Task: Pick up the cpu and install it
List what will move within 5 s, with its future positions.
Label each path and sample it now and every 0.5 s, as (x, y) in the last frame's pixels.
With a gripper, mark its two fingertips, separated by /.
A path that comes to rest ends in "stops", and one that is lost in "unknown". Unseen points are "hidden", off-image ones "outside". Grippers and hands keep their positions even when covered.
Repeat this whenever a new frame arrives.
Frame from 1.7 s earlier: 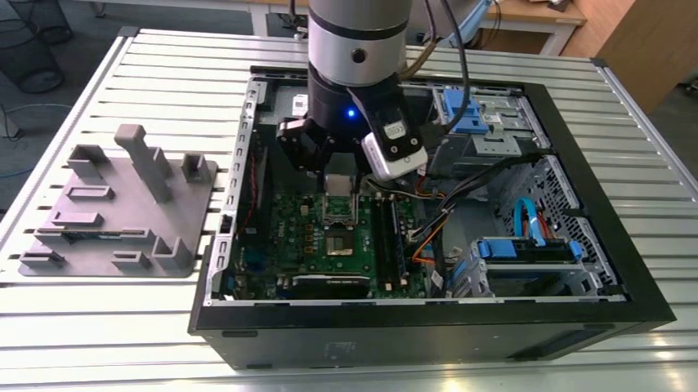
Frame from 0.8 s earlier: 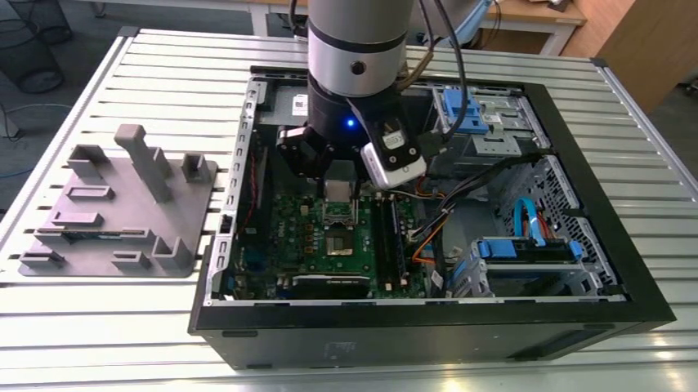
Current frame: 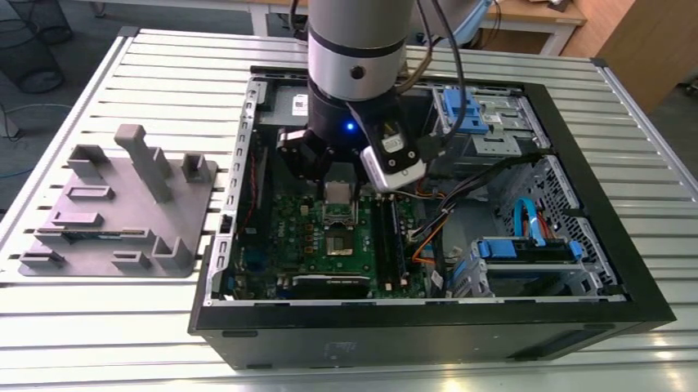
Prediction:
silver square CPU: (338, 193) (338, 197) (338, 202) (337, 206) (337, 211) (336, 216) (335, 221) (335, 223) stops
gripper: (357, 200)/(327, 200) (356, 205)/(327, 205) (356, 209)/(327, 209) (355, 213)/(326, 213) (355, 218)/(326, 218) (355, 223)/(326, 223) (354, 228)/(326, 228) (354, 231)/(326, 231) stops

